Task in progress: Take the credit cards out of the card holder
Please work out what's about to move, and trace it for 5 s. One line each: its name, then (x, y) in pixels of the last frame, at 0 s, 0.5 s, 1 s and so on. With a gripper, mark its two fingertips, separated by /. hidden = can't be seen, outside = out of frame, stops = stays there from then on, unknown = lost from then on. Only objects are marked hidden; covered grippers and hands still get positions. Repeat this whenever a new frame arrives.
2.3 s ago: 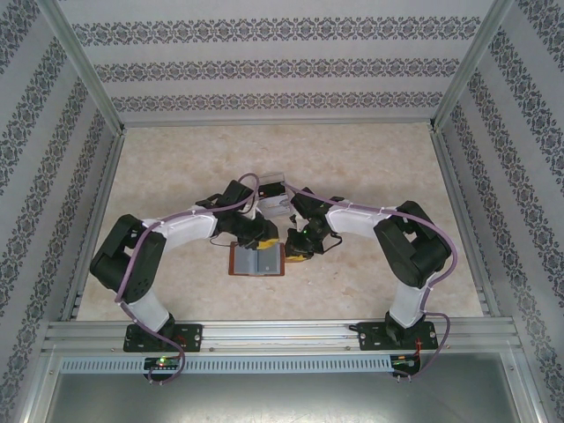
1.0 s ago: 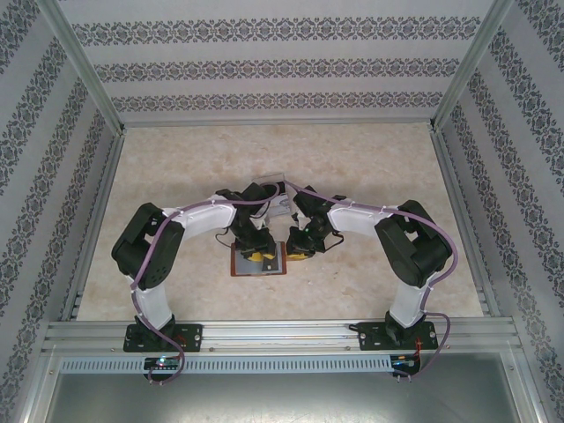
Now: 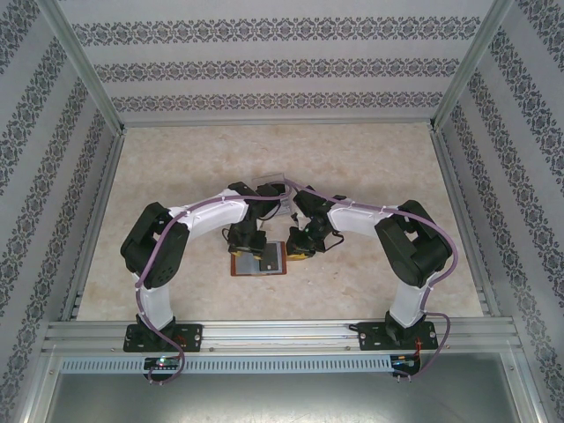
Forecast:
robot's left gripper: (245, 257)/(259, 260) (235, 264)/(249, 267) (236, 249)/(248, 250) (263, 256)/(270, 253) (266, 253)/(272, 250) (263, 257)/(269, 254) (262, 257)/(268, 254) (258, 257)/(266, 254) stops
robot's right gripper: (287, 254)/(291, 255) (287, 254)/(291, 255) (289, 253)/(293, 254) (278, 249)/(282, 250) (273, 251)/(279, 253) stops

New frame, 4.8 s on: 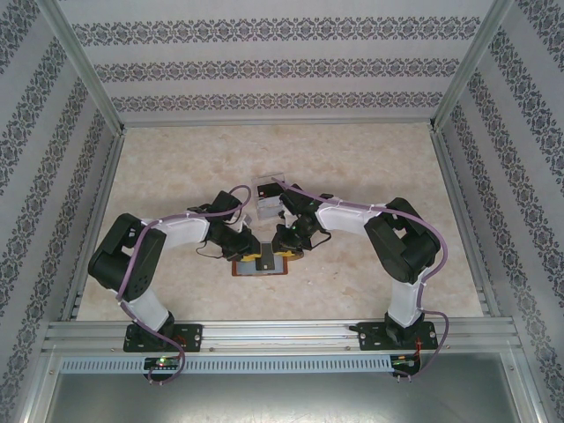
black credit card: (264, 256) (259, 255) (253, 254) (252, 246) (253, 234) (256, 219) (259, 203) (269, 181) (270, 185) (271, 188) (271, 189)
robot's left gripper: (260, 258)/(263, 256) (256, 257)/(258, 256) (249, 255)/(251, 254) (247, 251)/(247, 250) (250, 240)/(250, 240) (253, 217)/(253, 217) (260, 202)/(260, 202) (270, 178)/(270, 178) (272, 183)/(272, 183) (269, 183)/(270, 189) (269, 174)/(272, 179)
robot's right gripper: (272, 253)/(277, 254) (272, 253)/(277, 254) (272, 253)/(277, 254) (273, 253)/(277, 254) (277, 248)/(282, 250) (291, 239)/(296, 241) (298, 234)/(304, 235) (301, 235)/(307, 237) stops

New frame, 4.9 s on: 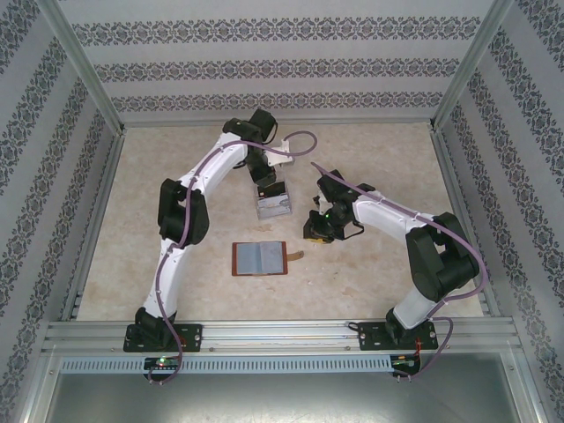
robot's left gripper: (270, 176)/(272, 182) (252, 167)/(259, 170) (257, 190)/(263, 188) (272, 233)/(277, 230) (280, 255)/(286, 252) (280, 261)/(287, 258) (274, 263)/(283, 261) (266, 260)/(278, 260) (258, 260)/(272, 260) (250, 260)/(265, 261) (242, 260)/(256, 262)
robot's right gripper: (303, 237)/(308, 239) (286, 249)/(292, 250) (285, 252)/(290, 253) (289, 255)/(294, 255) stops

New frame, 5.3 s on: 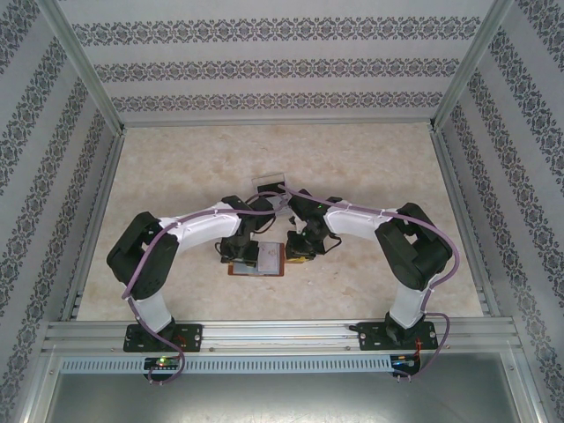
robot's left gripper: (237, 266)/(251, 268) (237, 257)/(250, 257) (261, 252)/(270, 248) (265, 255)/(273, 251) (262, 258)/(271, 254) (258, 259)/(268, 255) stops
robot's right gripper: (287, 259)/(292, 259) (283, 259)/(288, 260) (273, 254)/(279, 255) (272, 254)/(277, 256) (271, 254)/(276, 255) (271, 254)/(276, 255) (273, 254)/(276, 254) (268, 253)/(270, 253) stops

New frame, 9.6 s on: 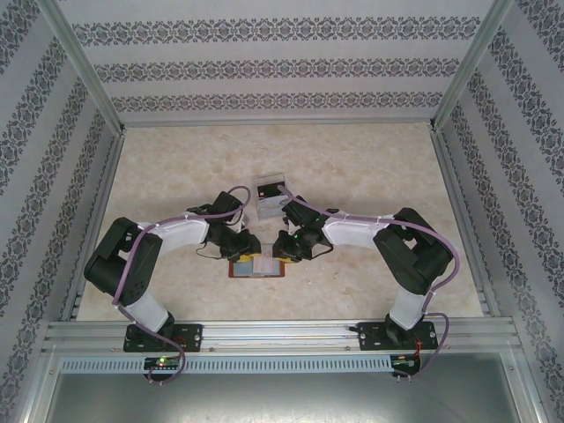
pale pink credit card: (264, 259) (264, 258) (257, 258) (250, 252) (250, 232) (258, 202) (268, 178) stops
robot's left gripper: (255, 259)/(262, 255) (260, 259)/(264, 257) (254, 256)/(257, 255) (250, 248)/(251, 248) (251, 227)/(251, 227) (264, 195)/(264, 195) (268, 173)/(268, 173) (271, 173)/(271, 173) (267, 174)/(269, 179) (266, 166)/(268, 171) (263, 166)/(268, 171)
robot's right gripper: (272, 257)/(277, 259) (272, 257)/(277, 259) (272, 257)/(277, 259) (272, 257)/(277, 258) (283, 237)/(288, 239) (302, 232)/(307, 234) (308, 236)/(313, 238) (309, 236)/(314, 237) (309, 236)/(314, 238) (308, 237)/(313, 239) (291, 240)/(296, 242)

